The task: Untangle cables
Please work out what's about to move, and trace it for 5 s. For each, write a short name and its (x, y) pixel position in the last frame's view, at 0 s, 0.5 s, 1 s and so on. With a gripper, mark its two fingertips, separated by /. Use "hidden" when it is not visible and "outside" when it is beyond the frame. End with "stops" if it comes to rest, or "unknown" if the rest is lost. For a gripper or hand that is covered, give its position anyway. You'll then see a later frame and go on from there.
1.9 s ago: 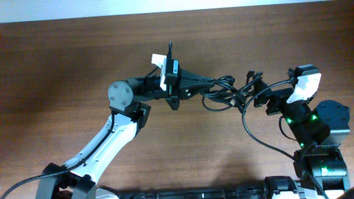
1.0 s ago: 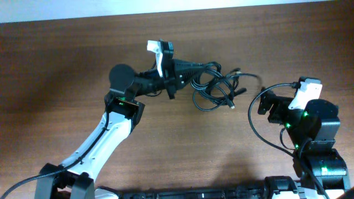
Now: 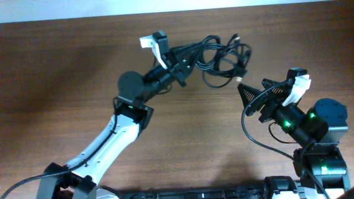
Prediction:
tangled black cable bundle: (223, 58) (239, 55) (245, 58) (247, 62) (233, 66) (219, 75) (222, 85) (226, 86) (228, 85) stops
robot's left gripper: (204, 45)/(204, 45) (215, 46)/(215, 46) (222, 53)/(222, 53) (223, 55)/(223, 55) (210, 51)/(210, 51) (209, 55)/(209, 55) (211, 65)/(211, 65) (215, 64)/(215, 64) (215, 64)/(215, 64) (219, 64)/(219, 64) (220, 65)/(220, 65)
robot's right gripper: (240, 85)/(262, 80) (242, 77)/(255, 88) (242, 78)/(257, 89) (252, 83)/(271, 98) (245, 82)/(266, 88) (247, 85)/(271, 86) (246, 88)/(275, 79) (244, 81)/(275, 65) (245, 75)/(277, 57) (246, 71)/(277, 54) (248, 55)/(281, 39)

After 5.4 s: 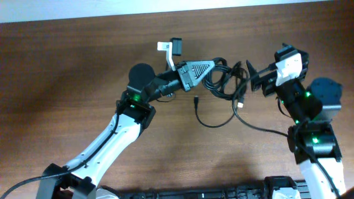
tangled black cable bundle: (224, 84) (224, 84) (224, 83) (225, 82) (226, 82) (226, 80) (226, 79) (228, 77) (225, 77) (217, 77) (213, 82)
robot's left gripper: (213, 63)/(213, 63) (214, 62)/(214, 62) (216, 64)/(216, 64) (213, 63)/(213, 63) (216, 63)/(216, 63) (220, 65)/(220, 65) (224, 67)/(224, 67) (227, 68)/(227, 68) (228, 69)/(228, 69) (228, 69)/(228, 69) (213, 78)/(213, 78)
robot's right gripper: (248, 62)/(282, 46) (240, 78)/(268, 56) (240, 75)/(268, 53) (242, 71)/(272, 49) (242, 67)/(271, 46) (242, 67)/(271, 46) (241, 66)/(270, 45) (241, 63)/(270, 41) (235, 65)/(261, 42) (233, 68)/(259, 46) (239, 68)/(263, 63)

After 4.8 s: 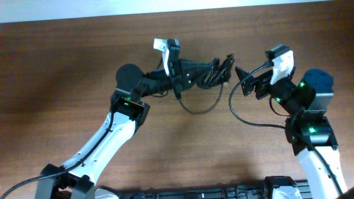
tangled black cable bundle: (212, 76) (215, 91) (206, 69) (216, 74) (222, 75) (228, 77) (228, 77) (228, 80) (229, 89) (228, 94) (219, 94)
robot's left gripper: (211, 68)/(211, 68) (213, 83)/(213, 83) (205, 61)/(205, 61) (215, 68)/(215, 68) (223, 76)/(223, 76) (223, 77)/(223, 77) (221, 75)/(221, 75) (221, 79)/(221, 79) (222, 93)/(222, 93) (223, 102)/(223, 102) (209, 87)/(209, 87)
robot's right gripper: (237, 68)/(265, 54) (233, 71)/(247, 68) (234, 71)/(241, 77) (235, 73)/(238, 79) (236, 75)/(238, 79) (236, 77)/(236, 77) (233, 71)/(233, 71) (237, 59)/(237, 59) (241, 53)/(241, 52) (238, 53)/(246, 48) (236, 58)/(252, 54)

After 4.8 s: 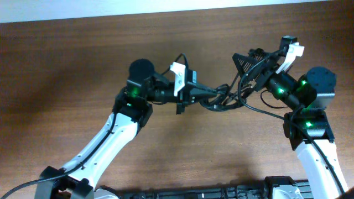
tangled black cable bundle: (227, 97) (207, 88) (194, 76) (200, 70) (207, 71) (207, 73) (204, 74) (207, 75) (219, 74) (229, 75) (232, 79)
robot's left gripper: (216, 94)/(216, 94) (194, 76)/(194, 76) (178, 62)/(178, 62) (177, 49)/(177, 49) (191, 57)/(191, 57) (191, 57)/(191, 57) (189, 56)/(189, 56) (189, 52)/(189, 52) (206, 52)/(206, 52) (220, 57)/(220, 57) (223, 61)/(223, 61)
robot's right gripper: (235, 56)/(250, 52) (235, 62)/(252, 59) (233, 67)/(248, 68) (232, 72)/(245, 77) (237, 74)/(240, 75) (244, 81)/(244, 81) (248, 85)/(254, 88) (246, 83)/(262, 86) (239, 85)/(255, 86) (235, 86)/(251, 84) (242, 85)/(261, 92)

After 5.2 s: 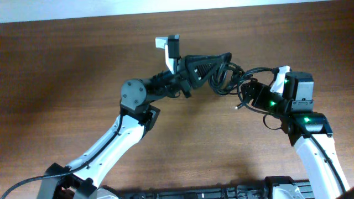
tangled black cable bundle: (232, 80) (220, 76) (215, 77) (226, 82) (237, 85) (246, 87) (241, 84) (230, 83) (218, 83) (205, 83) (191, 83)
robot's left gripper: (222, 60)/(222, 60) (195, 45)/(195, 45) (205, 50)/(205, 50) (225, 61)/(225, 61) (231, 66)/(231, 66) (230, 67)/(230, 67) (222, 63)/(222, 63) (191, 46)/(191, 46) (183, 51)/(183, 51) (150, 45)/(150, 45) (152, 51)/(152, 51)
robot's right gripper: (244, 87)/(264, 94) (244, 89)/(266, 97) (229, 93)/(248, 90) (229, 84)/(248, 82) (251, 75)/(275, 80) (275, 82)/(302, 93) (287, 85)/(316, 98) (286, 89)/(316, 101) (273, 98)/(303, 105) (264, 99)/(294, 102) (233, 103)/(256, 94)

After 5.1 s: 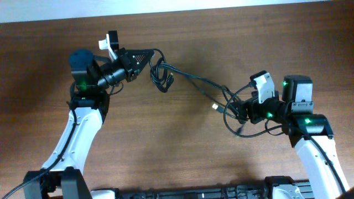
tangled black cable bundle: (188, 83) (185, 86) (189, 89) (189, 90) (189, 94) (206, 113) (214, 122) (222, 130) (224, 124) (223, 114) (221, 107)
robot's left gripper: (153, 52)/(153, 52) (158, 55)/(158, 55) (167, 61)/(167, 61) (184, 60)/(184, 60) (173, 71)/(173, 71) (198, 88)/(198, 88) (213, 105)/(213, 105) (222, 106)/(222, 106) (202, 76)/(214, 96) (168, 63)/(198, 69) (174, 73)/(202, 64)
robot's right gripper: (229, 105)/(251, 94) (233, 97)/(256, 87) (242, 87)/(268, 84) (234, 91)/(257, 82) (231, 95)/(253, 84) (215, 113)/(227, 84) (213, 112)/(224, 83) (210, 108)/(212, 100) (213, 102)/(213, 102) (221, 83)/(221, 83) (221, 63)/(221, 63)

